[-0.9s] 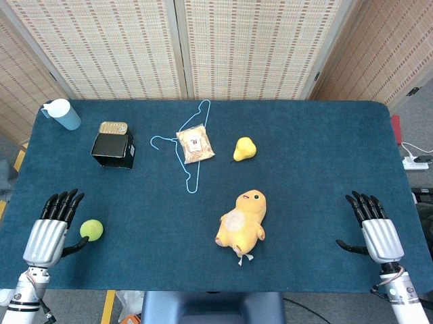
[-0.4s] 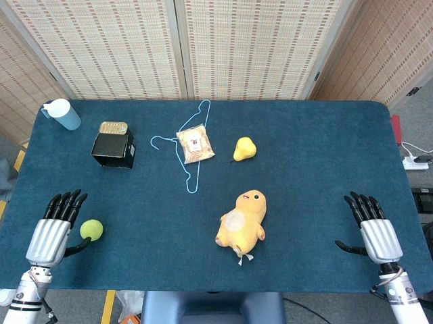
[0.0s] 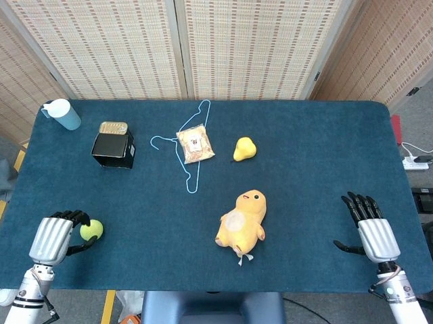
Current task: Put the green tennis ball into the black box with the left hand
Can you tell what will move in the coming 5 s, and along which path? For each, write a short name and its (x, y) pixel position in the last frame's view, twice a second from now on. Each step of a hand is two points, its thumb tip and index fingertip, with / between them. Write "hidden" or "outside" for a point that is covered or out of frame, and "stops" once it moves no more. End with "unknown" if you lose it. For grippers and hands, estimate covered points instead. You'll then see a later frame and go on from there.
green tennis ball: (91, 230) (91, 230) (91, 230) (91, 230) (91, 230) (91, 230) (91, 230) (95, 225) (104, 206) (105, 188) (106, 180)
left robot hand: (96, 237)/(89, 225) (76, 248)/(70, 255) (97, 267)/(91, 273) (103, 255)/(96, 261) (105, 247)/(99, 254) (105, 247)/(98, 254) (103, 245)/(97, 251) (107, 240)/(100, 246) (120, 226)/(114, 231) (121, 205)/(115, 209) (118, 190)/(113, 195)

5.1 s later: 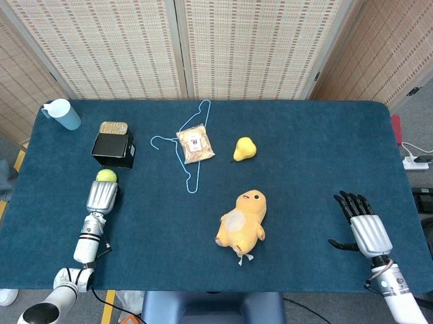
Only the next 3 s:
green tennis ball: (106, 179) (108, 171) hidden (116, 157) stops
left robot hand: (118, 188)/(113, 192) (121, 184)/(117, 184) (126, 180)/(124, 160) (127, 184)/(127, 163) (116, 196)/(120, 174) (86, 220)/(87, 195) (63, 239)/(58, 211)
right robot hand: (329, 240)/(334, 196) (328, 240)/(333, 196) (328, 241)/(333, 196) (328, 240)/(332, 196) (328, 242)/(333, 197) (329, 247)/(334, 200) (330, 250)/(334, 203)

